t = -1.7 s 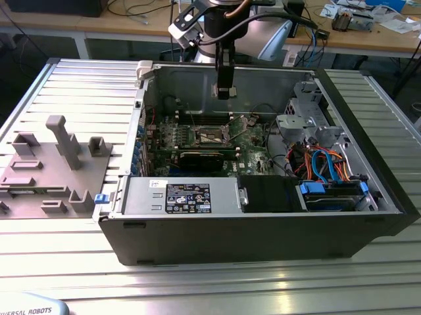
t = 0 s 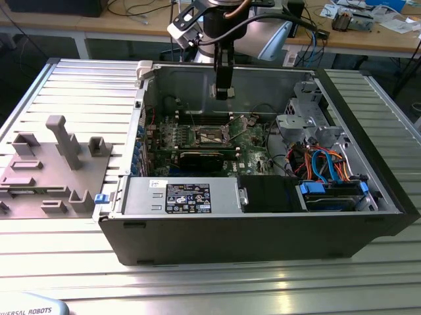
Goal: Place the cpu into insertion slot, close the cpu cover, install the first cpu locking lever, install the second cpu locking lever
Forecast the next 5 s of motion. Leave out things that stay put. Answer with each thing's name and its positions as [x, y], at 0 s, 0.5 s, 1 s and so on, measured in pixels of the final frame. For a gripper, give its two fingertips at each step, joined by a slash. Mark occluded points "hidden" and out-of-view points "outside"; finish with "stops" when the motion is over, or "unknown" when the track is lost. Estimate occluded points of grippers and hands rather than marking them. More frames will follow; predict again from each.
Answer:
silver cpu chip: [222, 93] [222, 93] [221, 93] [221, 94] [221, 95] [220, 97] [220, 102] [220, 105] stops
gripper: [221, 99]/[221, 87] [221, 100]/[220, 87] [220, 101]/[220, 88] [220, 102]/[220, 89] [220, 102]/[220, 89] [220, 105]/[219, 92] [220, 107]/[219, 94] [219, 112]/[219, 99] stops

